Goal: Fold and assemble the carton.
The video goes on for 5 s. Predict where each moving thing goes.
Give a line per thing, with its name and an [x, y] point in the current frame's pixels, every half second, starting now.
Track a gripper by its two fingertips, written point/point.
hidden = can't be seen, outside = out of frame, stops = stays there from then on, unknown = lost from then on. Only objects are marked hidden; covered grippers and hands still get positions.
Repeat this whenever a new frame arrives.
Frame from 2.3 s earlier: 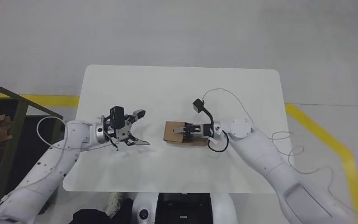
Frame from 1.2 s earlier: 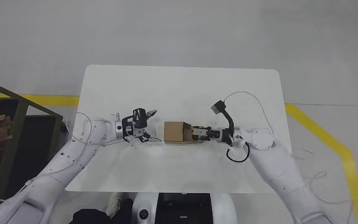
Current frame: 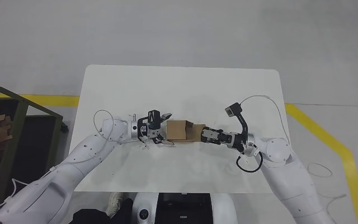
robot's right gripper: [204, 133]/[199, 133] [202, 132]/[198, 132] [195, 133]/[195, 133] [193, 139]/[193, 140] [190, 137]/[191, 138] [183, 136]/[183, 136] [178, 134]/[178, 134] [185, 131]/[186, 131] [194, 123]/[194, 123] [188, 131]/[188, 131] [182, 131]/[182, 131]

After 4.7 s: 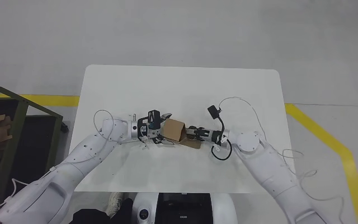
robot's right gripper: [186, 131]/[186, 131] [180, 130]/[180, 130] [178, 131]/[178, 131] [189, 126]/[189, 126] [191, 135]/[191, 135] [186, 130]/[186, 130] [180, 131]/[180, 131] [176, 131]/[176, 131] [174, 131]/[174, 131] [179, 130]/[179, 130] [193, 130]/[193, 130]

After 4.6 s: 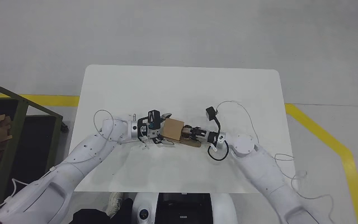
robot's right gripper: [181, 129]/[181, 129] [196, 131]/[196, 131] [200, 136]/[204, 137] [199, 136]/[202, 137] [202, 133]/[205, 134] [199, 136]/[202, 138] [193, 137]/[196, 139] [187, 135]/[190, 136] [185, 134]/[188, 135] [182, 132]/[187, 133] [185, 130]/[191, 132]

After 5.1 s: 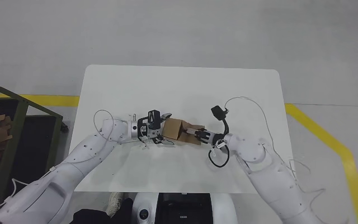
robot's right gripper: [186, 129]/[192, 132] [191, 128]/[196, 133] [197, 132]/[199, 135] [198, 134]/[200, 135] [202, 134]/[204, 136] [203, 131]/[204, 133] [203, 128]/[204, 130] [195, 127]/[201, 132] [187, 130]/[192, 135] stops

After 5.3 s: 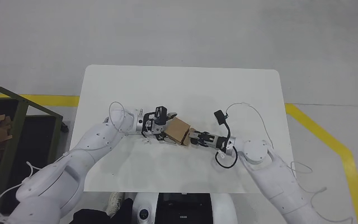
robot's left gripper: [176, 114]/[175, 144] [177, 114]/[175, 144] [177, 114]/[175, 145] [177, 114]/[175, 145] [177, 115]/[175, 146] [177, 115]/[175, 146] [177, 114]/[175, 145] [177, 114]/[176, 145] [177, 114]/[175, 145] [170, 115]/[169, 148] [138, 93]/[146, 126]
robot's right gripper: [189, 134]/[190, 136] [188, 133]/[191, 135] [187, 133]/[189, 135] [186, 132]/[188, 133] [182, 130]/[187, 133] [186, 133]/[190, 135] [191, 135]/[191, 135] [185, 138]/[185, 138] [185, 136]/[185, 136] [196, 123]/[203, 126] [186, 135]/[199, 129]

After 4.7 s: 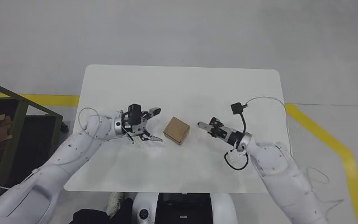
brown cardboard carton: [176, 131] [176, 131] [177, 130] [180, 126] [182, 122] [183, 120] [183, 120] [183, 120] [182, 116] [181, 106] [193, 97]
robot's left gripper: [160, 108]/[161, 142] [129, 86]/[141, 118] [119, 78]/[134, 109] stops
robot's right gripper: [198, 125]/[207, 122] [174, 148]/[188, 137] [158, 162]/[174, 149] [160, 146]/[178, 142] [175, 133]/[195, 122] [181, 136]/[205, 117] [174, 137]/[197, 118] [174, 134]/[195, 118] [175, 129]/[191, 116] [176, 121]/[192, 104] [198, 126]/[213, 93]

